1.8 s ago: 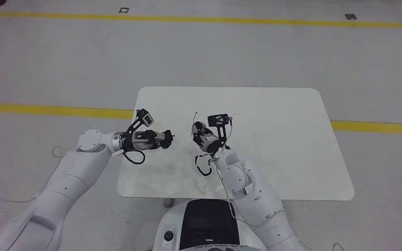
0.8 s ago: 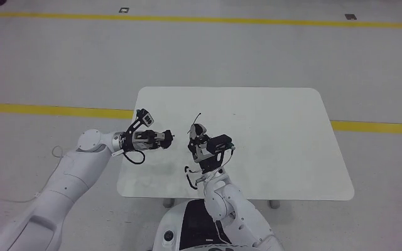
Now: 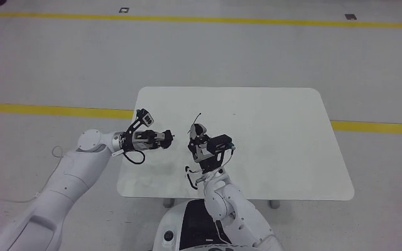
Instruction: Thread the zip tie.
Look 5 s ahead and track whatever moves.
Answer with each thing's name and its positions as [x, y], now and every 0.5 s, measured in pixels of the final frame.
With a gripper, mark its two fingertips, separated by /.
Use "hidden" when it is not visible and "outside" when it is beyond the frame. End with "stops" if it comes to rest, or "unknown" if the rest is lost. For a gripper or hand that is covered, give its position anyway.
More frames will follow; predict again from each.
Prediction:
black zip tie: [193, 123] [186, 126] [183, 124] [181, 125] [179, 126] [177, 127] stops
robot's right gripper: [192, 124]/[192, 124] [184, 128]/[184, 128] [181, 126]/[182, 126] [177, 127]/[178, 127] [177, 127]/[177, 127] [176, 128]/[176, 128] [175, 129]/[175, 129] [175, 131]/[175, 130] [175, 131]/[175, 131] [167, 140]/[198, 128] [165, 143]/[202, 129]

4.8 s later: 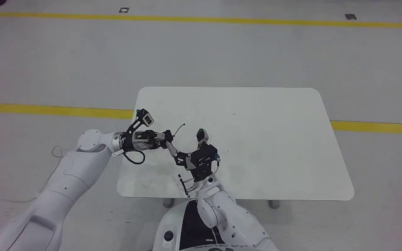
black zip tie: [177, 131] [173, 126] [170, 120] [174, 120] [175, 120] [175, 120] [174, 120] [173, 122] [171, 125] [172, 127] [174, 128]
robot's left gripper: [172, 137]/[172, 137] [170, 134]/[170, 134] [166, 131]/[166, 131] [171, 131]/[171, 131] stops
robot's right gripper: [165, 143]/[202, 129] [165, 144]/[204, 127] [167, 147]/[205, 123] [166, 146]/[204, 122] [167, 142]/[198, 123] [168, 137]/[183, 126] [169, 134]/[179, 127] [173, 130]/[174, 130] [177, 130]/[177, 129] [180, 129]/[180, 129] [183, 129]/[183, 129]

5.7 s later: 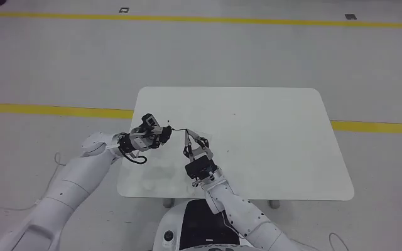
black zip tie: [176, 129] [178, 129] [180, 129] [181, 129] [182, 129] [183, 129] [182, 132] [178, 136] stops
robot's right gripper: [186, 128]/[186, 128] [188, 128]/[189, 127] [191, 128]/[191, 128] [192, 127]/[192, 127] [193, 127]/[194, 127] [195, 126]/[196, 126] [198, 125]/[198, 125] [188, 133]/[196, 128] [167, 151]/[199, 128] [171, 138]/[185, 128] [173, 134]/[180, 129]

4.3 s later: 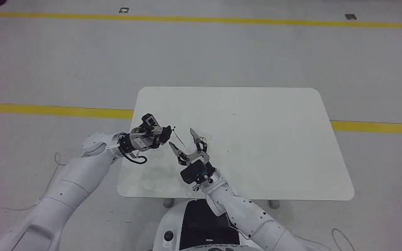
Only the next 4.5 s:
robot's right gripper: [168, 145]/[194, 127] [174, 134]/[180, 130] [176, 132]/[176, 131] [176, 132]/[177, 132] [173, 134]/[180, 130] [176, 133]/[176, 133] [173, 137]/[173, 136] [184, 134]/[184, 133] [211, 127]/[211, 127] [197, 137]/[230, 122]

